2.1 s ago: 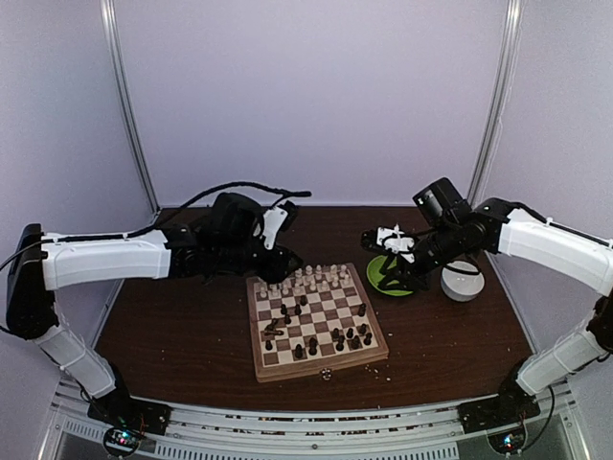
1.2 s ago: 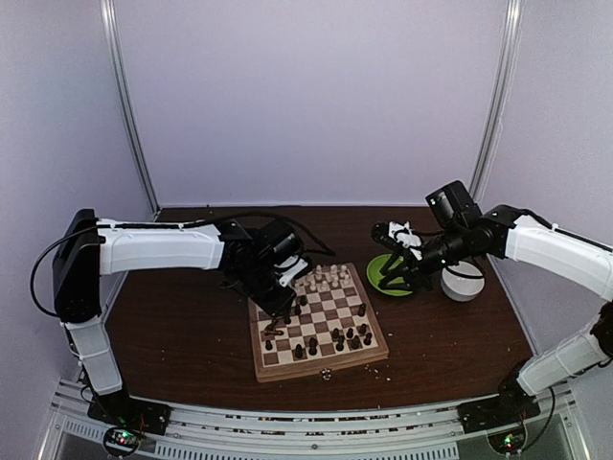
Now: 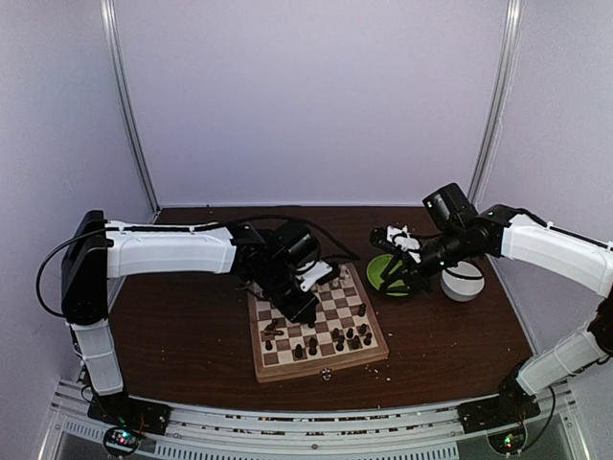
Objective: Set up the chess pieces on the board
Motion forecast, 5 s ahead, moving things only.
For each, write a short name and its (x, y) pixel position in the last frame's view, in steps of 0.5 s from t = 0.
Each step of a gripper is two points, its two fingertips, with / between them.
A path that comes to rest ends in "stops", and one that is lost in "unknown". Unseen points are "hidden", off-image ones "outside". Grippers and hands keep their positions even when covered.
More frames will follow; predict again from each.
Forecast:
dark pawn: (311, 323) (316, 327) (321, 332) (324, 335) stops
dark pawn: hidden hidden hidden hidden hidden hidden (303, 300) (303, 300) (308, 301) (316, 313) (311, 333)
left gripper: (308, 323)/(315, 320) (313, 327)/(320, 324) (318, 331)/(324, 328) (321, 334)/(328, 331) (320, 335)/(329, 332) (314, 320)/(325, 317) (300, 295)/(310, 290) (297, 299)/(306, 295) (305, 303)/(312, 299) (313, 312)/(320, 310) (308, 332)/(315, 330)

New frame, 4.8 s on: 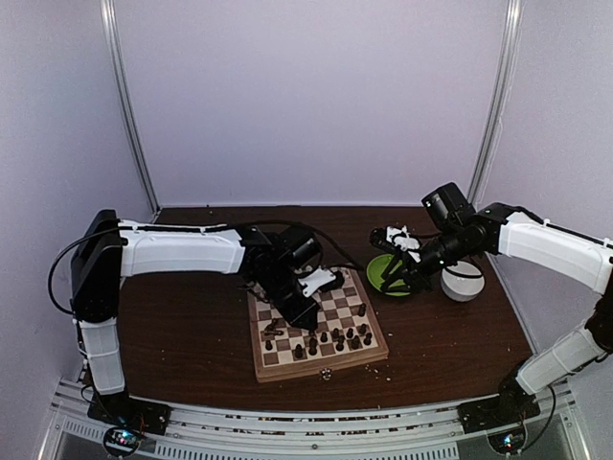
left gripper: (308, 330)/(315, 327) (306, 336)/(315, 333) (302, 336)/(313, 333) (286, 333)/(297, 330) (270, 331)/(281, 327) (264, 334)/(275, 331) (265, 339)/(275, 336) (264, 340)/(274, 337) (263, 332)/(273, 329) (262, 322)/(271, 318) (266, 333)/(274, 330)

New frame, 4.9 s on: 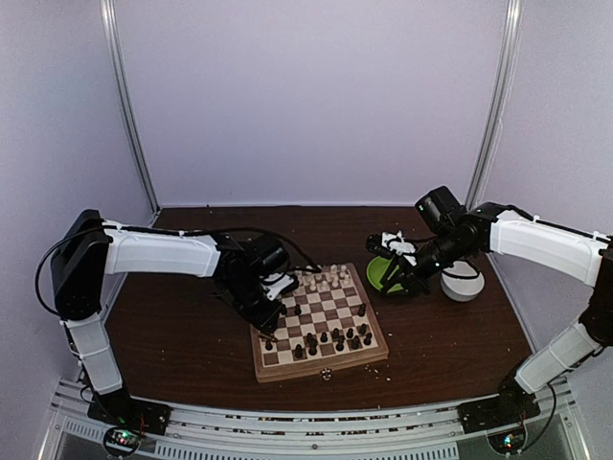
tall dark chess piece: (267, 336) (271, 334) (276, 334) (277, 330) (278, 320) (283, 302) (285, 288) (285, 281) (285, 273) (285, 274) (286, 278)
left gripper: (265, 333)/(274, 330) (269, 333)/(278, 329) (273, 334)/(281, 330) (275, 331)/(283, 326) (278, 322)/(285, 315) (284, 300)/(290, 293) (286, 283)/(291, 276) (285, 274)/(290, 267) (284, 266)/(289, 258) (276, 259)/(281, 252) (267, 253)/(271, 246)
right gripper: (380, 282)/(380, 293) (380, 282)/(380, 293) (379, 283)/(379, 294) (369, 283)/(369, 295) (343, 283)/(342, 296) (327, 270)/(327, 279) (316, 262)/(316, 268) (303, 262)/(304, 268) (291, 262)/(291, 269) (288, 266)/(289, 272) (289, 271)/(291, 277)

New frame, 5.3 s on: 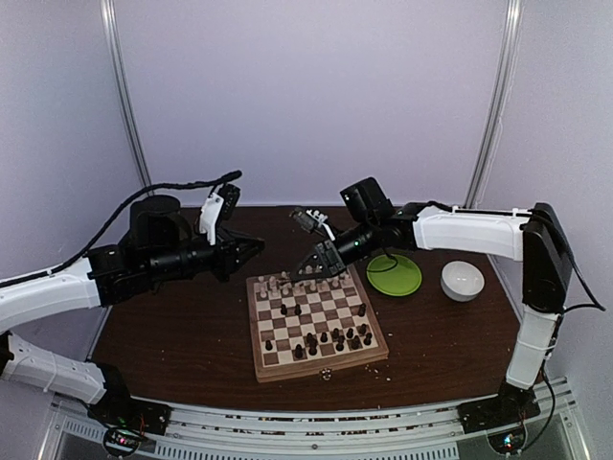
tall dark chess piece: (286, 281) (288, 316) (290, 334) (302, 345) hidden hidden hidden hidden hidden hidden (340, 342)
left gripper: (261, 249)/(264, 242) (230, 245)/(234, 239) (221, 247)/(226, 240) (219, 249)/(223, 242) (220, 250)/(224, 244) (222, 253)/(226, 247) (226, 256)/(229, 250) (227, 258)/(231, 252) (230, 260)/(233, 255) stops
right gripper: (290, 274)/(292, 280) (287, 310)/(291, 316) (287, 329)/(293, 335) (298, 341)/(305, 346) (324, 344)/(331, 349) (335, 344)/(342, 349) (337, 347)/(345, 351) (336, 354)/(344, 358) (335, 355)/(344, 359) (336, 346)/(344, 349) (336, 339)/(344, 341)

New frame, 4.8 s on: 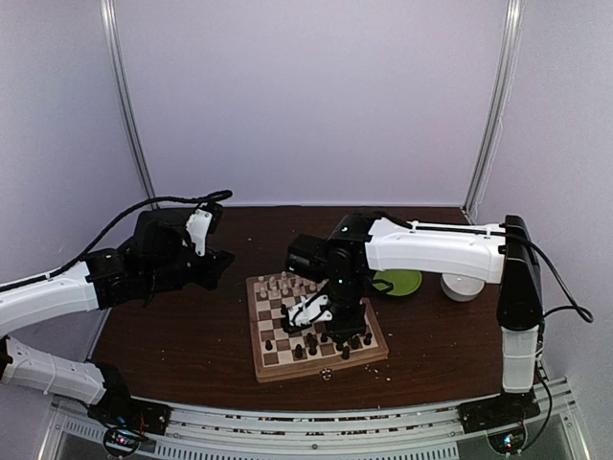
tall dark chess piece: (340, 342) (340, 342) (336, 344) (332, 345) (328, 346) stops
left gripper: (231, 261)/(235, 255) (233, 263)/(237, 257) (233, 263)/(237, 257) (234, 263)/(238, 257) (234, 263)/(238, 257) (235, 263)/(239, 257) (235, 263)/(239, 257) (235, 263)/(239, 257) (235, 263)/(239, 257) (235, 263)/(239, 258) (246, 273)/(250, 267)
right gripper: (336, 338)/(344, 340) (335, 339)/(343, 341) (332, 340)/(339, 342) (328, 341)/(336, 342) (324, 341)/(332, 342) (323, 341)/(334, 342) (339, 344)/(350, 345) (342, 351)/(349, 351) (339, 345)/(347, 345) (336, 340)/(345, 340) (341, 320)/(348, 323)

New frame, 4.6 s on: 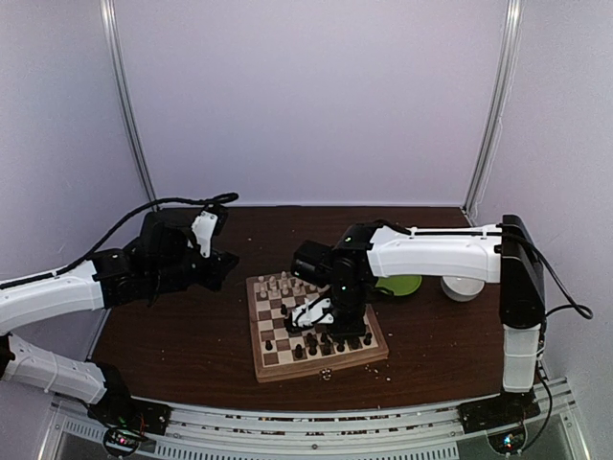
dark rook: hidden hidden hidden hidden hidden (274, 324) (274, 324) (274, 324) (274, 330) (273, 341) (273, 352)
left gripper: (236, 264)/(239, 258) (250, 276)/(254, 270) (265, 286)/(270, 281) (267, 309)/(271, 303) (271, 322)/(276, 315) (275, 314)/(282, 307) (272, 311)/(281, 303) (269, 323)/(279, 317) (270, 332)/(279, 327) (270, 342)/(279, 338) (270, 353)/(278, 349)
right gripper: (335, 339)/(345, 339) (343, 312)/(349, 317) (349, 287)/(351, 294) (356, 295)/(359, 302) stops

